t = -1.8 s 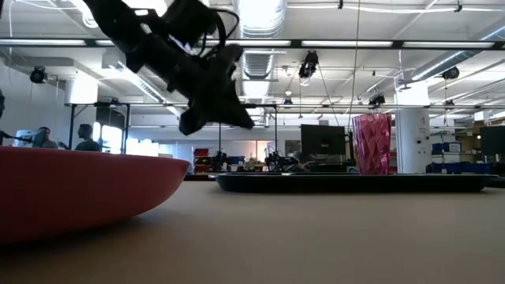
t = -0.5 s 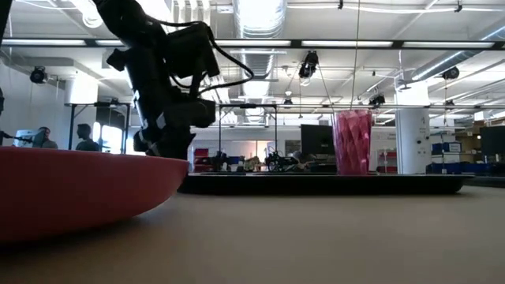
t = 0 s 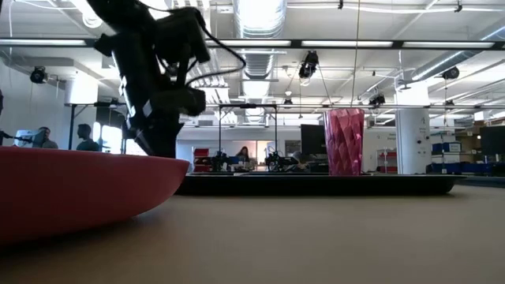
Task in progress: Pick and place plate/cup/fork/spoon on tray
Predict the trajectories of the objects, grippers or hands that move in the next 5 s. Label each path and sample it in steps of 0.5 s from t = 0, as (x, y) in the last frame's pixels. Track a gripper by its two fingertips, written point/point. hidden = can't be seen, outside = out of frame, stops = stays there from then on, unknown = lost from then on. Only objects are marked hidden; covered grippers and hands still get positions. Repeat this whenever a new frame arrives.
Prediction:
left gripper: (167, 168)/(173, 165) (181, 91)/(184, 88) (116, 101)/(119, 98) (86, 141)/(93, 138) (86, 159)/(103, 156) (86, 174)/(111, 171) (85, 180)/(115, 178) (93, 181)/(112, 179) (99, 180)/(110, 179) (112, 165)/(118, 164) (124, 153)/(133, 151)

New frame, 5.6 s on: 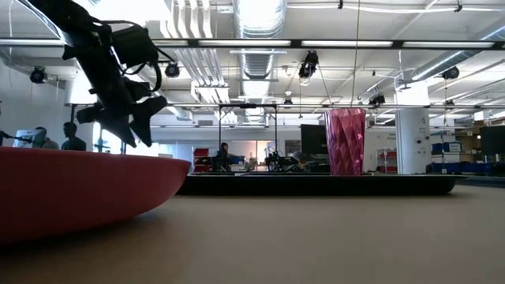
left gripper: (135, 148)/(150, 147) (145, 166)/(160, 164) (146, 176)/(161, 174) (145, 178)/(159, 177) (144, 179)/(157, 177) (140, 180)/(156, 178) (138, 180)/(154, 179) (139, 179)/(152, 178) stops

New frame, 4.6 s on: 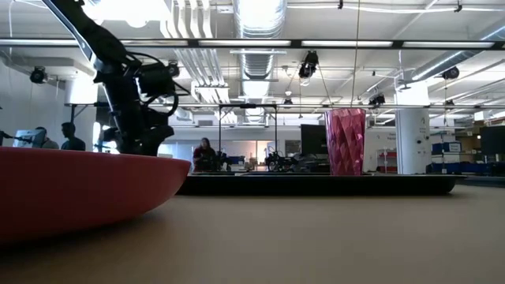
metal spoon: hidden hidden hidden hidden (145, 144) (180, 147) (207, 163) (210, 174) stops
left gripper: (144, 177)/(151, 175) (140, 181)/(148, 181) (143, 181)/(151, 181) (148, 165)/(156, 163) (161, 144)/(171, 143) (199, 142)/(213, 141) (223, 158)/(239, 156) (223, 171)/(240, 169) (221, 153)/(238, 148) (222, 121)/(241, 108) (207, 75)/(224, 57)

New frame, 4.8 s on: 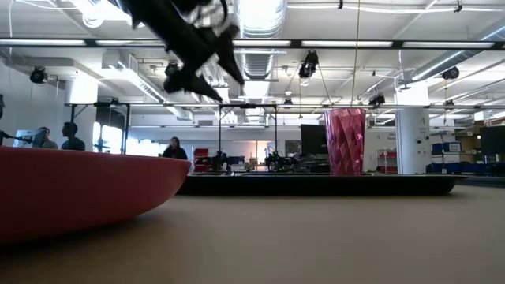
left gripper: (223, 101)/(243, 84) (186, 38)/(198, 18) (164, 21)/(170, 0) (150, 23)/(158, 2) (134, 12)/(142, 0) (133, 13)/(140, 0) (118, 50)/(123, 33) (110, 98)/(115, 92) (111, 109)/(116, 105) (101, 149)/(108, 145) (125, 170)/(132, 166)
right gripper: outside outside outside (221, 103)/(188, 54) (170, 107)/(159, 71) (172, 138)/(162, 117) (155, 34)/(153, 25) outside outside outside outside

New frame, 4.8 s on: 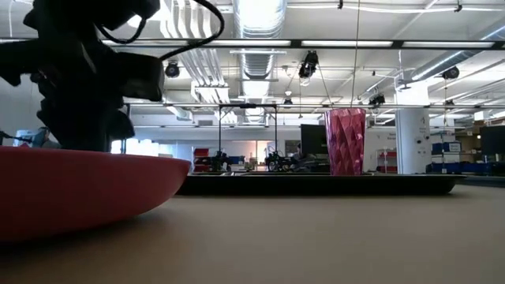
red plate: (79, 192) (101, 192) (123, 192) stops
left gripper: (93, 180)/(101, 176) (172, 155)/(179, 150) (251, 131)/(257, 125) outside outside outside outside outside outside outside outside
right gripper: outside outside outside outside outside outside outside (249, 18)/(252, 0) (259, 65)/(249, 22) (263, 120)/(247, 73) (257, 159)/(249, 134)

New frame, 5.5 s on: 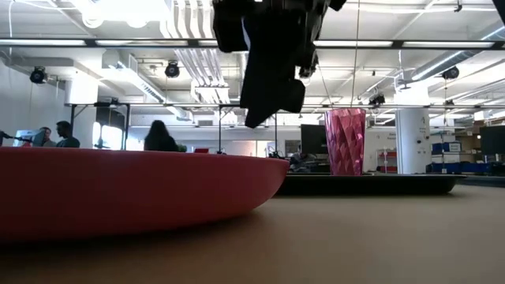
pink faceted cup: (345, 142) (345, 142) (345, 142) hidden hidden (345, 142) (345, 142) (347, 142) (350, 141) (353, 140) (357, 138)
red plate: (131, 192) (131, 192) (131, 192) (215, 134) (263, 114) (287, 121) (301, 124) (312, 131) (315, 139) (310, 144) (305, 149)
right gripper: (249, 127)/(243, 107) (268, 168)/(262, 153) (256, 185)/(250, 172) outside outside (294, 74)/(291, 80) (298, 77)/(295, 83) (307, 89)/(305, 96) (310, 101)/(308, 109) (307, 110)/(305, 117) (305, 119)/(302, 126)

